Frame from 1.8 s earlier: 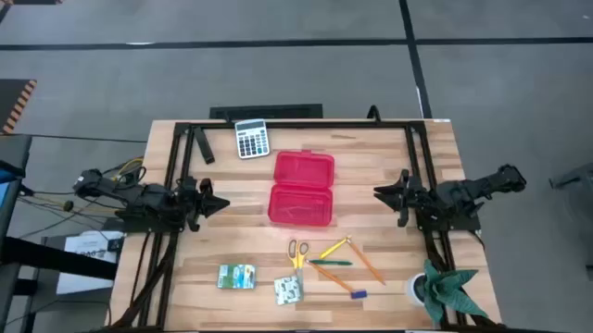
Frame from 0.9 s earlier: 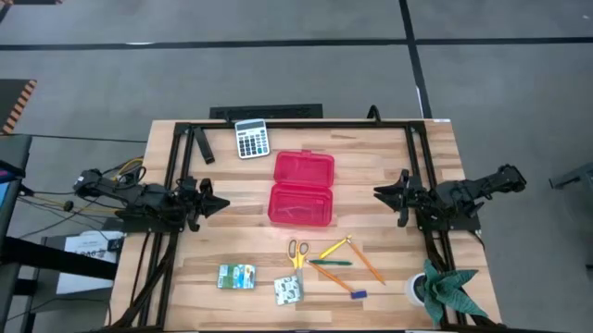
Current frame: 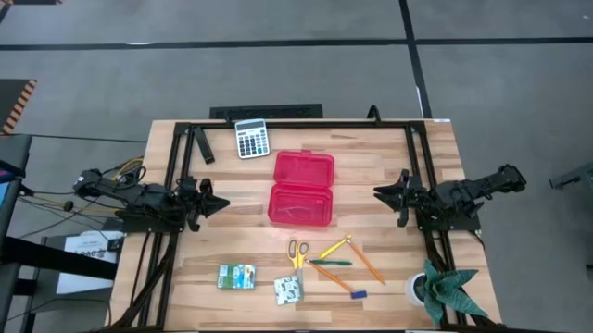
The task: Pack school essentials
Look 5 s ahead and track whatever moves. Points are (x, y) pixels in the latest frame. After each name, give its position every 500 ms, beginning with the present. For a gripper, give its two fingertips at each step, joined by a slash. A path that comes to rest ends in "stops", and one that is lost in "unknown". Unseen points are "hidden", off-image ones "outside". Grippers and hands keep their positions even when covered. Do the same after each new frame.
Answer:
patterned white box: (287, 290) (287, 290) (287, 290) (287, 290) (287, 290) (287, 290) (287, 290) (287, 290) (287, 290) (272, 296) (249, 304)
robot's left gripper: (230, 204)/(230, 204) (230, 203)/(230, 203) (229, 186)/(228, 186) (222, 187)/(216, 190) (229, 214)/(227, 224) (225, 244)/(223, 263) (256, 243)/(252, 264) (288, 231)/(293, 248) (286, 235)/(296, 250) (283, 239)/(291, 249) (285, 243)/(286, 244)
robot's right gripper: (374, 193)/(374, 187) (374, 193)/(374, 187) (374, 191)/(374, 187) (382, 179)/(380, 176) (371, 181)/(372, 170) (361, 190)/(362, 175) (352, 205)/(356, 192) (363, 213)/(367, 201) (366, 218)/(369, 205) stops

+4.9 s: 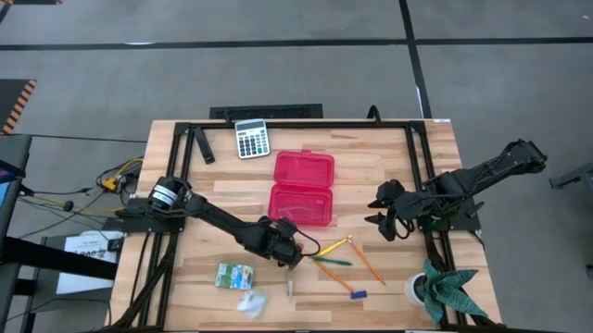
yellow-handled scissors: (292, 264) (298, 263) (304, 261) (308, 258) (311, 255) stops
patterned white box: (252, 302) (236, 311) (227, 315) stops
green pen: (332, 261) (332, 261) (335, 263) (345, 267) (354, 271) stops
robot's left gripper: (283, 243)/(284, 244) (294, 240)/(294, 241) (299, 236)/(299, 236) (300, 226)/(300, 227) (299, 225)/(299, 226) (289, 240)/(294, 249) (255, 240)/(265, 253) (246, 238)/(258, 249) stops
robot's right gripper: (364, 218)/(368, 206) (362, 221)/(365, 209) (364, 231)/(366, 219) (357, 228)/(362, 218) (345, 245)/(350, 232) (341, 260)/(333, 245) (329, 263)/(315, 256) (320, 266)/(306, 260) (315, 254)/(306, 250) (312, 253)/(309, 251) (312, 257)/(308, 254)

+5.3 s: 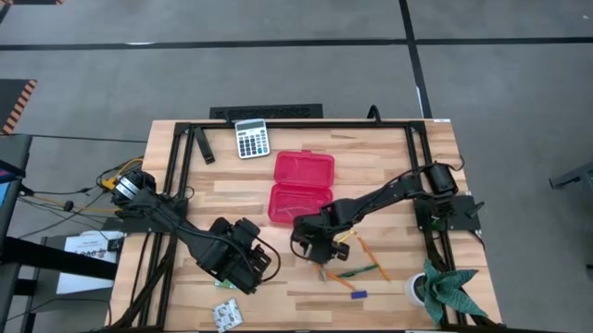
yellow-handled scissors: (315, 250) (320, 253) (314, 246) (314, 246) (315, 246) (317, 244) (321, 240) (326, 235) (315, 210) (311, 206) (310, 207)
robot's right gripper: (320, 262)/(306, 256) (325, 267)/(309, 264) (319, 261)/(303, 255) (325, 259)/(310, 255) (323, 257)/(312, 254) (318, 258)/(316, 257) (317, 256)/(316, 255) (318, 242)/(318, 242) (305, 204)/(305, 204) (292, 203)/(292, 203) (289, 207)/(289, 207)

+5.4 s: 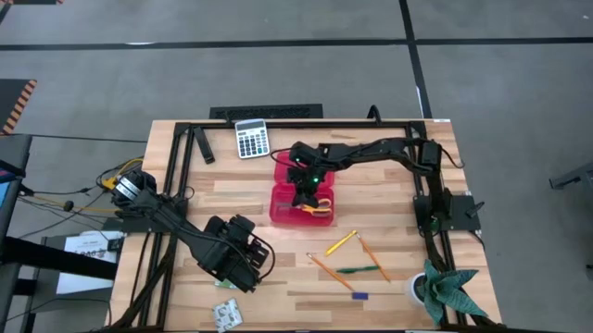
robot's left gripper: (241, 229)/(254, 238) (240, 228)/(254, 237) (240, 228)/(254, 237) (238, 234)/(250, 244) (230, 256)/(238, 273) (246, 259)/(255, 278) (253, 226)/(263, 241) (253, 225)/(262, 240) (251, 223)/(260, 238) stops
robot's right gripper: (292, 206)/(292, 206) (296, 213)/(296, 212) (297, 216)/(296, 211) (312, 207)/(310, 199) (357, 213)/(354, 202) (384, 220)/(388, 208) (363, 240)/(369, 229) (361, 250)/(368, 240) (366, 245)/(367, 245) stops

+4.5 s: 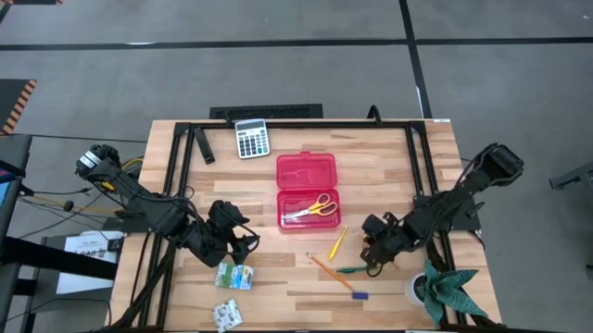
orange pencil: (377, 250) (369, 258) (369, 261) (369, 259) (369, 257) (367, 256) (364, 257) (363, 259) (363, 258) (360, 255) (358, 254)
robot's right gripper: (363, 240)/(363, 240) (366, 242)/(367, 240) (382, 272)/(383, 261) (385, 264)/(385, 258) (384, 257)/(384, 257) (380, 249)/(380, 249) (380, 265)/(381, 261) (385, 269)/(386, 262) (384, 262)/(384, 262) stops

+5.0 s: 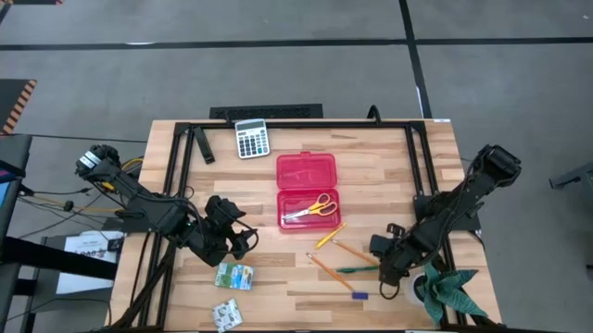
orange pencil: (358, 254) (358, 254) (353, 251) (349, 247) (346, 243) (344, 239) (344, 241) (345, 256) stops
robot's right gripper: (380, 261)/(380, 259) (378, 270)/(380, 262) (379, 260)/(379, 259) (375, 253)/(375, 253) (373, 249)/(373, 249) (366, 240)/(366, 240) (346, 214)/(346, 214) (358, 226)/(359, 220) (347, 239)/(347, 228) (343, 234)/(343, 223) (340, 236)/(340, 231)

